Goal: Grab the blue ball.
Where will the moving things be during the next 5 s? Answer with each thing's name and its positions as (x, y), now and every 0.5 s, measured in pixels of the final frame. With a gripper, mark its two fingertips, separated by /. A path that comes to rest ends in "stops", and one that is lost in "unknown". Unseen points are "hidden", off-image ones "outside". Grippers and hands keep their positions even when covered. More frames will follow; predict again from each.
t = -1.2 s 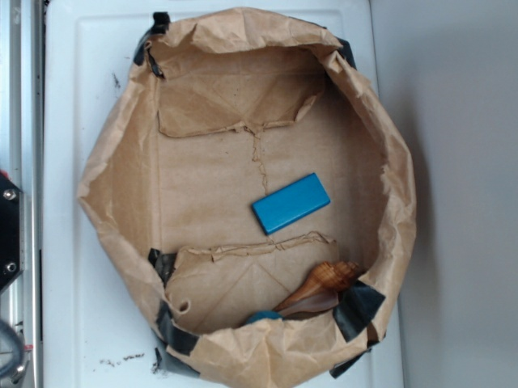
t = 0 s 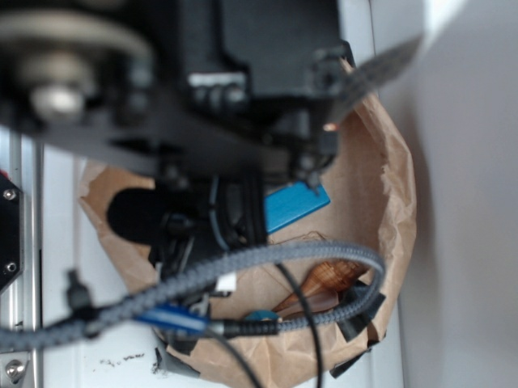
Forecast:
black robot gripper: (186, 271)/(231, 202) (199, 245)/(255, 188) (212, 219)/(280, 173) (223, 200)/(302, 167) (227, 209)/(316, 192) (216, 251)/(306, 249) (223, 271)/(310, 272) (224, 283)/(308, 286) (220, 299)/(296, 310) (234, 308)/(296, 319) (248, 296)/(294, 299)

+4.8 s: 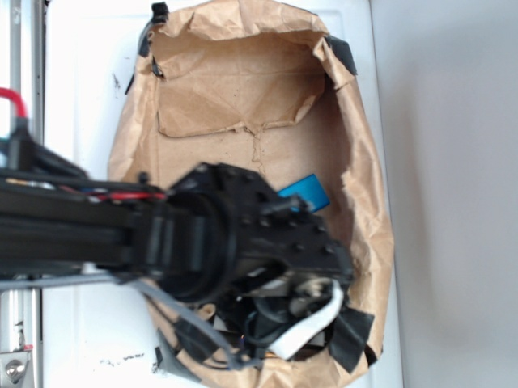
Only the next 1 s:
black robot gripper: (243, 317)/(291, 325) (255, 264)/(298, 261) (266, 211)/(305, 197)

